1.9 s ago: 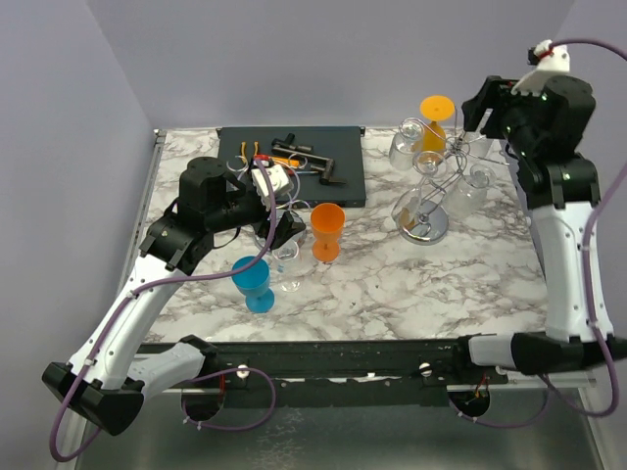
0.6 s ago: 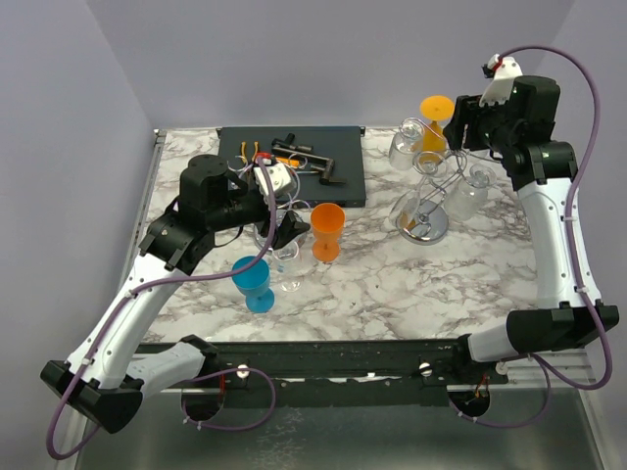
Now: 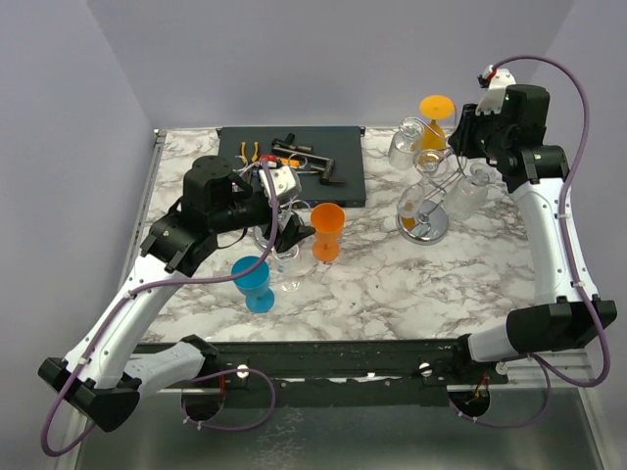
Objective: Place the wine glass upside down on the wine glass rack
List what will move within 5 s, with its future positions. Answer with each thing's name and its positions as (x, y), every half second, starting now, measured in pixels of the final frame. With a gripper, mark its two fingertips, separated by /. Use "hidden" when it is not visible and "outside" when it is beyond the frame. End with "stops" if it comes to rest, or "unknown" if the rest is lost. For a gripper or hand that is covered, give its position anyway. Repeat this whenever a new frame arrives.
chrome rack with radial arms: (438, 181) (451, 180) (449, 180) (444, 176) stops
yellow wine glass: (433, 131) (416, 135) (423, 135) (426, 127) (419, 120) (424, 125) (426, 127) stops
robot's left gripper: (300, 192)/(316, 230) (303, 192)/(319, 231) (303, 192)/(320, 231) (300, 192)/(317, 232) (299, 193)/(316, 233) (298, 194)/(315, 234) (297, 193)/(315, 232) (279, 190)/(305, 223) (246, 189)/(278, 217) (240, 171)/(274, 197) (242, 172)/(275, 199)
robot's right gripper: (451, 140)/(459, 139) (468, 133)/(469, 133) (472, 135)/(473, 135) (462, 125)/(463, 126) (453, 120)/(453, 120) (465, 95)/(480, 105) (452, 74)/(478, 87) (362, 110)/(391, 108) (320, 209)/(343, 200) (325, 230)/(347, 223) (323, 228)/(342, 222)

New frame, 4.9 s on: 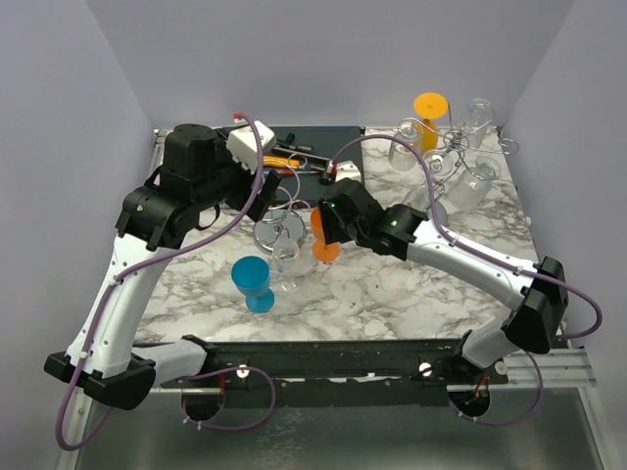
clear wine glass: (286, 262) (286, 262) (286, 262) (296, 261) (310, 255) (321, 243) (325, 219) (324, 205) (321, 209) (314, 210) (295, 211)
robot's left gripper: (243, 169)/(276, 196) (242, 174)/(274, 201) (240, 175)/(272, 204) (243, 178)/(274, 207) (254, 200)/(281, 230) (259, 202)/(285, 231) (259, 209)/(286, 232) (273, 213)/(285, 223) (271, 205)/(281, 216) (273, 199)/(273, 199) (251, 174)/(252, 175)
robot's right gripper: (325, 227)/(345, 222) (297, 255)/(317, 247) (286, 250)/(305, 244) (303, 253)/(305, 252) (327, 261)/(329, 260) (348, 234)/(350, 234) (365, 206)/(367, 205) (357, 202)/(358, 201) (352, 206)/(353, 205) (348, 216)/(352, 214) (339, 225)/(351, 220)

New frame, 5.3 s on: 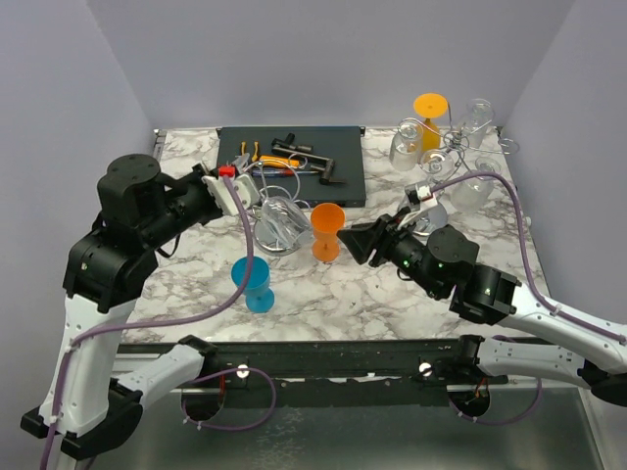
clear wine glass: (279, 213) (242, 221) (227, 219) (225, 225) (233, 228) (235, 223) (235, 220) (238, 221) (243, 224) stops
robot's left gripper: (235, 174)/(236, 175) (219, 192)/(219, 194) (210, 191)/(210, 192) (213, 204)/(213, 205) (219, 204)/(219, 205) (222, 199)/(222, 200) (225, 193)/(225, 194) (229, 193)/(229, 194) (236, 195)/(231, 205) (237, 191)/(224, 216) (237, 182)/(224, 217)
robot's right gripper: (340, 230)/(352, 225) (346, 230)/(356, 227) (357, 230)/(366, 227) (356, 232)/(365, 229) (360, 231)/(369, 228) (359, 231)/(367, 229) (360, 230)/(367, 228) (364, 228)/(371, 227) stops

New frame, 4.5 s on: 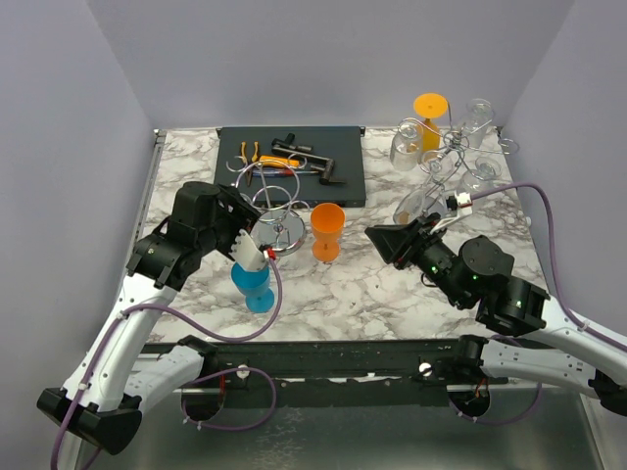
orange wine glass: (327, 231) (327, 231) (327, 231) (335, 227) (343, 222) (350, 218) (358, 213) (361, 205) (345, 195) (334, 213) (335, 255)
robot's left gripper: (237, 191)/(224, 216) (237, 182)/(225, 217) (223, 170)/(244, 215) (227, 175)/(261, 211) (231, 180)/(264, 212) (235, 184)/(268, 216) (254, 187)/(282, 216) (272, 189)/(297, 213) (289, 187)/(301, 198) (288, 174)/(288, 174) (319, 225)/(319, 225)
robot's right gripper: (368, 227)/(375, 225) (364, 226)/(373, 223) (323, 225)/(344, 220) (329, 219)/(348, 217) (335, 218)/(352, 217) (347, 229)/(348, 229) (373, 216)/(373, 216) (390, 194)/(390, 194) (371, 183)/(371, 183) (357, 210)/(376, 200) (402, 236)/(433, 231)

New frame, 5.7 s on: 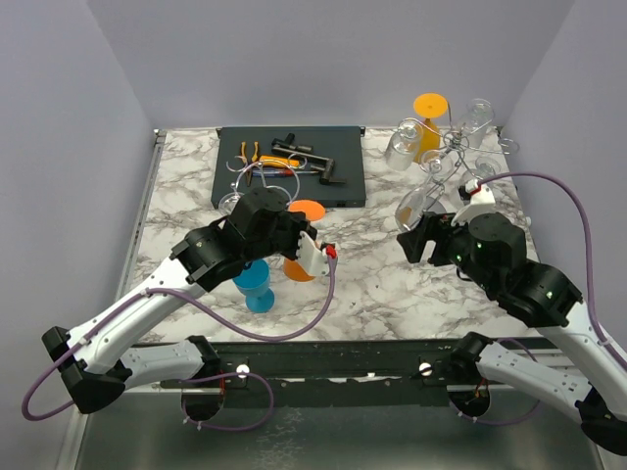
orange wine glass: (303, 243) (302, 235) (302, 233) (305, 231) (332, 236) (327, 237) (322, 238) (324, 240) (322, 237) (308, 221) (306, 219)
robot's left gripper: (305, 218)/(305, 219) (305, 211)/(305, 212) (302, 209)/(301, 212) (296, 206)/(294, 212) (291, 199)/(289, 216) (283, 169)/(295, 206) (283, 181)/(295, 218) (283, 188)/(295, 225) (284, 188)/(295, 225) (282, 185)/(294, 222) (275, 185)/(288, 223)
robot's right gripper: (400, 234)/(431, 232) (398, 233)/(428, 230) (398, 234)/(428, 231) (399, 233)/(429, 230) (383, 238)/(413, 234) (343, 275)/(369, 263) (328, 284)/(345, 262) (324, 273)/(328, 266) (323, 258)/(323, 258) (312, 231)/(312, 231) (315, 216)/(315, 216)

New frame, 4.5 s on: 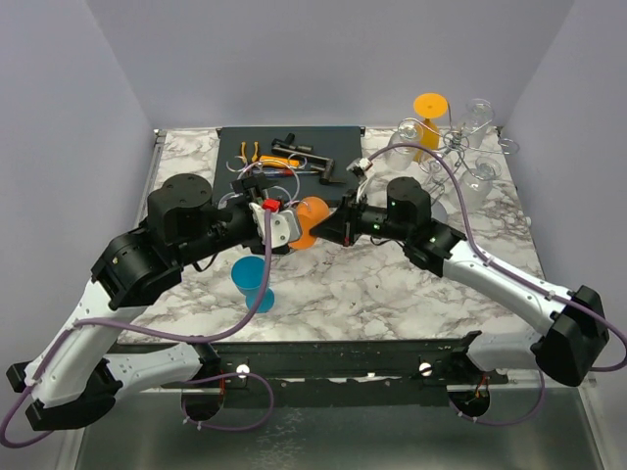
robot's left gripper: (281, 185)/(293, 222) (276, 185)/(288, 223) (277, 189)/(289, 227) (278, 190)/(289, 228) (280, 195)/(290, 233) (294, 210)/(298, 245) (299, 208)/(303, 242) (277, 207)/(285, 242) (235, 253)/(248, 277) (221, 230)/(242, 261) (185, 197)/(223, 237)
robot's right gripper: (312, 229)/(312, 229) (315, 217)/(315, 217) (311, 212)/(311, 212) (309, 209)/(309, 210) (306, 203)/(308, 205) (305, 199)/(310, 204) (305, 201)/(315, 210) (315, 199)/(332, 209) (309, 209)/(332, 209) (274, 249)/(299, 240) (262, 273)/(285, 261)

